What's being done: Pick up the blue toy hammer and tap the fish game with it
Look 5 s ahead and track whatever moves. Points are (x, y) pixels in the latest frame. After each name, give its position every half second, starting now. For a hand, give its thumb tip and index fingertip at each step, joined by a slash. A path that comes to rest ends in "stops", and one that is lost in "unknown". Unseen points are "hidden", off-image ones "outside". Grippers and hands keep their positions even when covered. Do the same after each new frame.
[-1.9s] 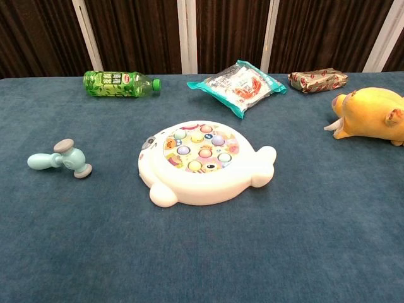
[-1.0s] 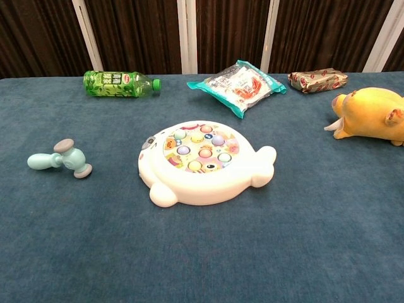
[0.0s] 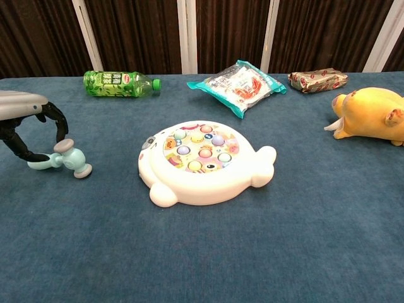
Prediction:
light blue toy hammer: (62, 159) (62, 159) (62, 159) (62, 159) (61, 157) (64, 146) (74, 125) (111, 97) (149, 95) (162, 104) (162, 110)
left robot hand: (49, 158)/(59, 141) (57, 166)/(69, 145) (59, 167)/(71, 147) (63, 166)/(74, 150) (62, 163)/(71, 150) (66, 153)/(73, 140) (78, 132)/(84, 119) (116, 104)/(120, 91) (155, 101)/(160, 88) (169, 110)/(176, 96) (168, 116)/(177, 101)

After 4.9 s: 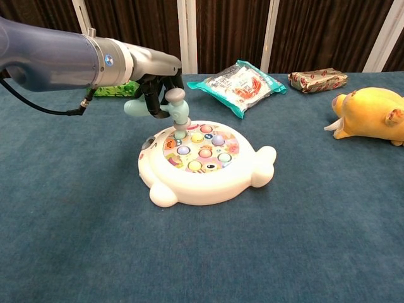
light blue toy hammer: (162, 109) (162, 114) (170, 110) (175, 113) (175, 121) (172, 110) (117, 121) (65, 139) (58, 152) (57, 158) (56, 160)
left robot hand: (169, 115)/(177, 100) (168, 120)/(176, 106) (177, 116)/(186, 102) (182, 119)/(191, 105) (181, 127)/(190, 113) (178, 116)/(186, 102) (123, 127)/(131, 114) (71, 145)/(78, 132) (65, 158)/(72, 145) (64, 164)/(71, 150) (61, 167)/(69, 153)

